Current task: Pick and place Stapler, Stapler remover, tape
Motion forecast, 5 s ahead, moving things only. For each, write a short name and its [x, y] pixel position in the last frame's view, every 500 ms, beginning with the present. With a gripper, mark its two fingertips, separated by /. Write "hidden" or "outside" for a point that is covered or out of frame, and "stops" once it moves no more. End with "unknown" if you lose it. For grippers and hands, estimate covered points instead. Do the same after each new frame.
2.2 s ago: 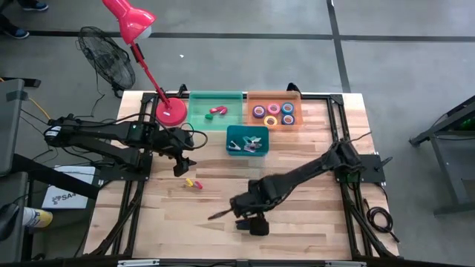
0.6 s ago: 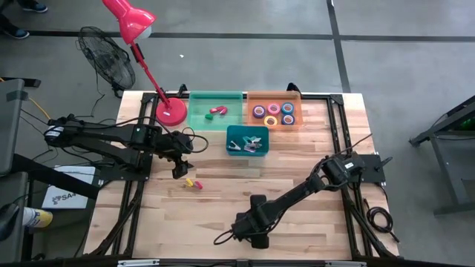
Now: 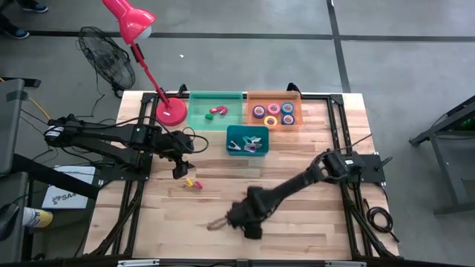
black stapler: hidden hidden hidden [216, 156] [211, 155] [210, 154] [209, 154] [209, 154] [209, 150] [211, 136] [213, 121]
robot's left gripper: [192, 154]/[194, 167] [200, 153]/[200, 167] [210, 150]/[209, 165] [213, 148]/[211, 164] [213, 143]/[212, 159] [213, 145]/[212, 160] [213, 151]/[212, 159] [213, 152]/[212, 160] [212, 146]/[212, 154] [207, 134]/[210, 142] [206, 118]/[210, 124]
robot's right gripper: [253, 219]/[253, 211] [239, 192]/[241, 185] [234, 168]/[236, 161] [230, 165]/[231, 158] [224, 166]/[225, 158] [221, 165]/[222, 157] [222, 165]/[222, 158] [221, 165]/[222, 157] [223, 171]/[227, 157] [244, 158]/[250, 145] [257, 143]/[266, 131]

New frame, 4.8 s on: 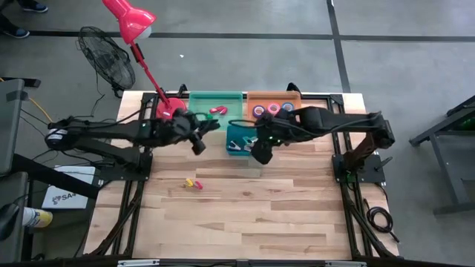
black stapler: [212, 125] [213, 115] stops
robot's left gripper: [204, 123]/[208, 129] [209, 113]/[213, 117] [213, 113]/[216, 118] [209, 111]/[217, 123] [207, 107]/[216, 118] [201, 105]/[210, 116] [196, 112]/[206, 123] [192, 123]/[203, 133] [186, 144]/[195, 157] [187, 163]/[186, 181] [192, 171]/[187, 188]
robot's right gripper: [255, 146]/[263, 134] [258, 142]/[267, 130] [261, 142]/[270, 130] [264, 142]/[273, 128] [250, 152]/[257, 137] [255, 154]/[258, 142] [287, 152]/[287, 143] [292, 158]/[293, 149] [293, 163]/[294, 152] stops

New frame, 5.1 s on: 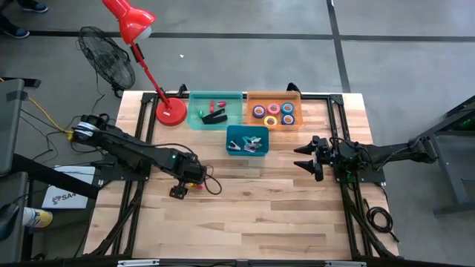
robot's left gripper: [193, 172]/[187, 189] [192, 175]/[186, 190] [192, 177]/[188, 186] [191, 180]/[190, 184] [195, 176]/[193, 179] [204, 153]/[203, 156] [208, 125]/[209, 128] [205, 106]/[207, 108] [201, 105]/[204, 106] [201, 109]/[204, 110] [199, 109]/[207, 111]

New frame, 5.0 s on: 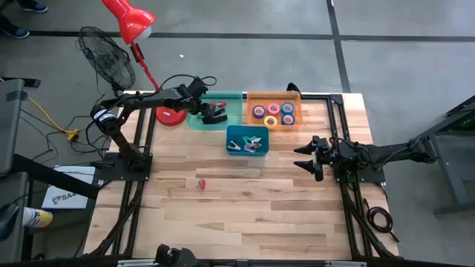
robot's left gripper: [199, 109]/[207, 111] [202, 110]/[208, 115] [198, 132]/[200, 141] [197, 159]/[190, 167] [202, 171]/[189, 180] [207, 180]/[194, 187] [206, 182]/[195, 187] [200, 184]/[195, 187] [200, 180]/[198, 183] [208, 146]/[209, 150] [211, 109]/[213, 112]

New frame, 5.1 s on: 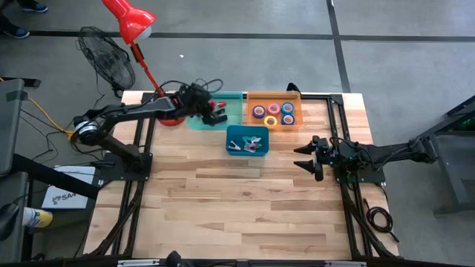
robot's left gripper: [211, 106]/[214, 108] [221, 104]/[224, 106] [227, 106]/[230, 108] [224, 106]/[230, 111] [228, 110]/[234, 115] [236, 115]/[241, 124] [224, 135]/[228, 145] [208, 150]/[208, 160] [194, 150]/[193, 160] stops

